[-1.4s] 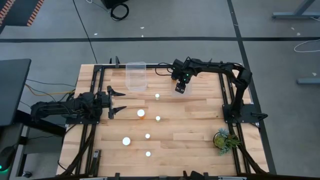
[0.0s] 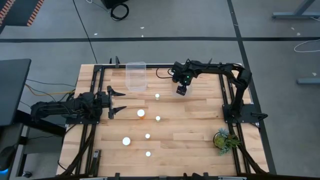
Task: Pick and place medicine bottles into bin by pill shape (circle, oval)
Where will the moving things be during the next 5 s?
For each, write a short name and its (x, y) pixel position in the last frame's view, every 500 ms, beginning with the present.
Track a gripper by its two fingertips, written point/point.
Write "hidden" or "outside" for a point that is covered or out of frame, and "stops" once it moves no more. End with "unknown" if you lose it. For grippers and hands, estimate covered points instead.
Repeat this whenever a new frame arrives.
robot's right gripper: (180, 91)/(183, 85) (178, 90)/(180, 83) (176, 89)/(178, 81) (176, 91)/(178, 83) (171, 103)/(172, 94) (180, 102)/(181, 92) (190, 111)/(191, 101) (197, 119)/(197, 109) (196, 122)/(197, 113) (196, 122)/(197, 112) (195, 120)/(196, 110)

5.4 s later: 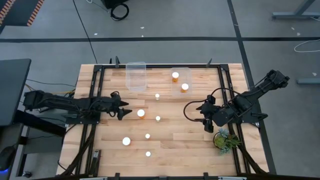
orange pill bottle with white cap: (141, 114) (141, 114) (143, 113) (145, 112) (148, 111) (151, 111) (152, 111) (155, 110) (157, 110) (160, 110) (164, 111)
robot's left gripper: (129, 104)/(132, 111) (135, 108)/(138, 116) (140, 111)/(142, 116) (142, 111)/(142, 114) (145, 110)/(146, 111) (147, 109)/(148, 110) (147, 110)/(148, 111) (151, 112)/(151, 112) (154, 110)/(154, 111) (158, 110)/(159, 110) (161, 110)/(161, 110)
robot's right gripper: (195, 119)/(196, 110) (195, 119)/(196, 110) (195, 119)/(196, 110) (195, 119)/(196, 110) (195, 119)/(196, 109) (195, 119)/(196, 109) (195, 119)/(196, 109) (195, 119)/(196, 109) (194, 119)/(196, 109) (192, 118)/(194, 109) (186, 118)/(187, 108)

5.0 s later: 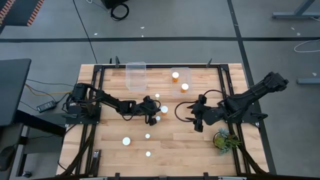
robot's left gripper: (161, 110)/(161, 110) (161, 110)/(161, 110) (154, 111)/(154, 111) (142, 113)/(142, 113) stops
robot's right gripper: (186, 118)/(187, 108) (176, 118)/(177, 109) (170, 116)/(171, 107) (158, 113)/(159, 104) (160, 109)/(161, 100) (161, 112)/(162, 102) (163, 115)/(164, 105) (164, 114)/(166, 105) (165, 116)/(167, 106) (164, 115)/(166, 107) (165, 113)/(166, 107)

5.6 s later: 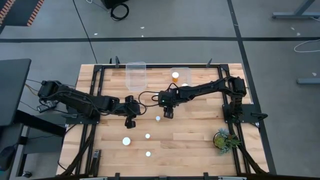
robot's right gripper: (165, 109)/(166, 103) (161, 99)/(162, 93) (169, 86)/(172, 81) (171, 83)/(174, 77) (176, 86)/(179, 81) (179, 81)/(183, 77) (180, 77)/(184, 73) (181, 78)/(185, 75) (181, 79)/(186, 74) (180, 73)/(185, 68) (184, 84)/(188, 77)

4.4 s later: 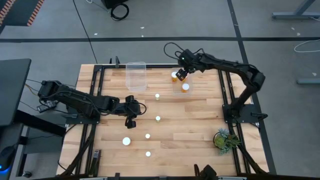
orange pill bottle with white cap: (126, 141) (126, 141) (126, 141) (126, 141) (126, 141) hidden (126, 141) (127, 141) (130, 139) (135, 137) (138, 136)
robot's left gripper: (141, 113)/(141, 113) (141, 113)/(141, 113) (141, 112)/(141, 114) (148, 112)/(148, 113) (147, 115)/(147, 115) (137, 141)/(137, 141) (113, 147)/(113, 147) (119, 143)/(119, 143) (126, 143)/(126, 143) (132, 140)/(132, 140) (135, 140)/(135, 140)
robot's right gripper: (181, 73)/(186, 68) (182, 82)/(186, 75) (186, 93)/(190, 85) (187, 101)/(191, 92) stops

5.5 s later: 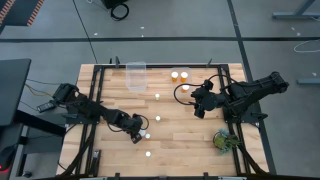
orange pill bottle with white cap: (142, 133) (143, 132) (145, 131) (149, 129) (153, 129) (155, 130) (158, 131) (158, 132) (158, 132) (158, 132) hidden
robot's left gripper: (139, 133)/(139, 133) (139, 133)/(139, 133) (143, 133)/(143, 133) (146, 128)/(147, 128) (150, 128)/(151, 128) (153, 128)/(153, 128) (155, 129)/(155, 129) (155, 131)/(155, 131) (150, 129)/(150, 129) (145, 124)/(145, 124) (139, 114)/(139, 115)
robot's right gripper: (189, 102)/(192, 93) (189, 102)/(192, 93) (189, 102)/(192, 93) (189, 102)/(192, 93) (189, 102)/(192, 93) (189, 102)/(192, 93) (189, 102)/(192, 93) (183, 111)/(186, 102) (177, 121)/(178, 112) (164, 128)/(165, 119) (155, 135)/(155, 126)

